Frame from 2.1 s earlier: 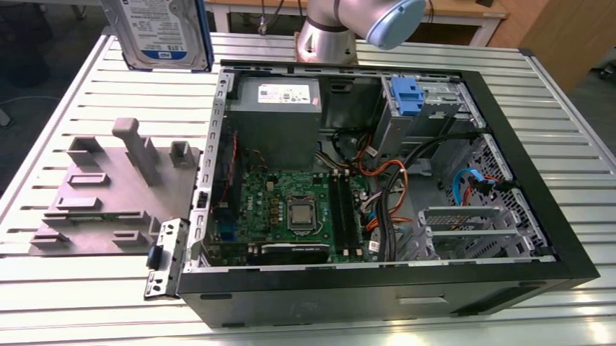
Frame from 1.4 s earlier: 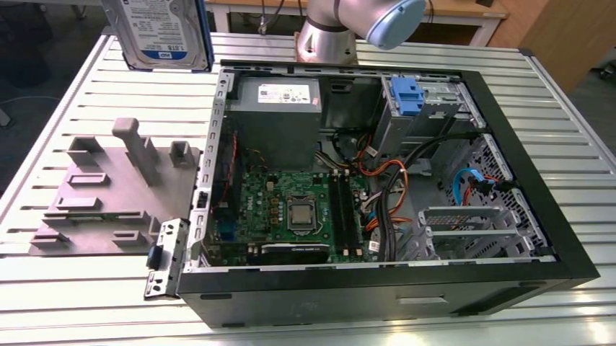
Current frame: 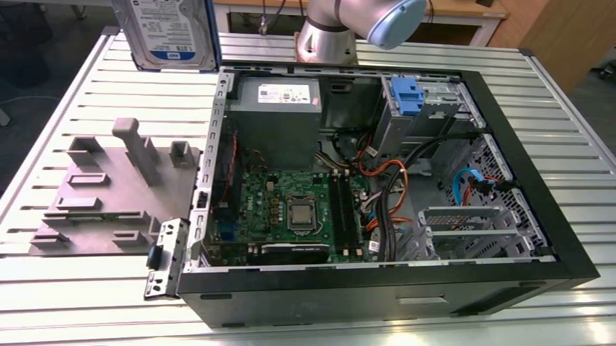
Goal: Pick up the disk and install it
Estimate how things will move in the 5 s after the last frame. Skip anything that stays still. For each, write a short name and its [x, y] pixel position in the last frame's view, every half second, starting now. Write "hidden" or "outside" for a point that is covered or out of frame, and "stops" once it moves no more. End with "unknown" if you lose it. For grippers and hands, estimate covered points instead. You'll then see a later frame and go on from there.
hard disk in blue caddy: [164, 21] [170, 21] [175, 21] [180, 21] [181, 21] [182, 21] [183, 21] [184, 21] stops

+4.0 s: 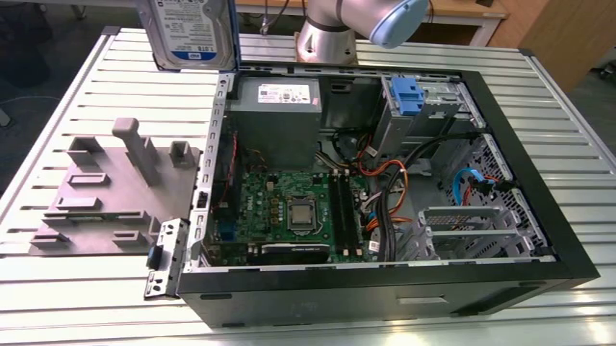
hard disk in blue caddy: [187, 21] [188, 21] [189, 21] [190, 21] [191, 21] [192, 21] [200, 21] [203, 21] stops

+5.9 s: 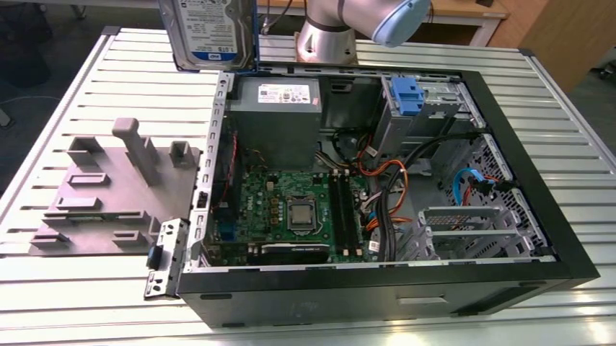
hard disk in blue caddy: [208, 21] [215, 21] [222, 22] [230, 22] [234, 22] [236, 22] [237, 22] [239, 22] stops

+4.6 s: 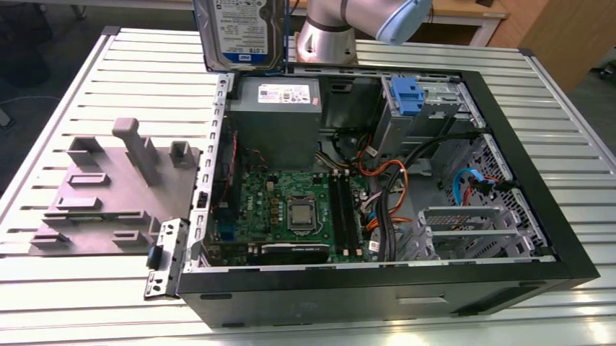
hard disk in blue caddy: [241, 22] [244, 22] [247, 22] [250, 22] [251, 22] [253, 22] [255, 22] [257, 22] stops

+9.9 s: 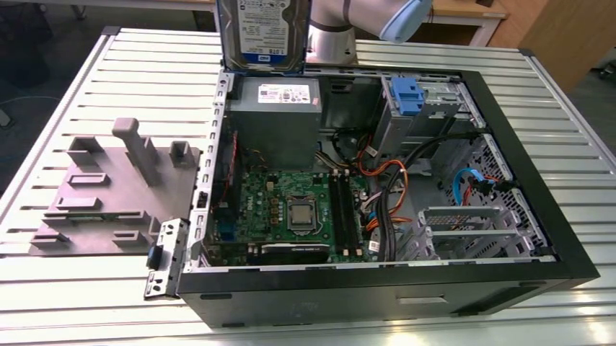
hard disk in blue caddy: [263, 22] [268, 22] [272, 22] [277, 22] [285, 22] [296, 23] [305, 23] [312, 23] stops

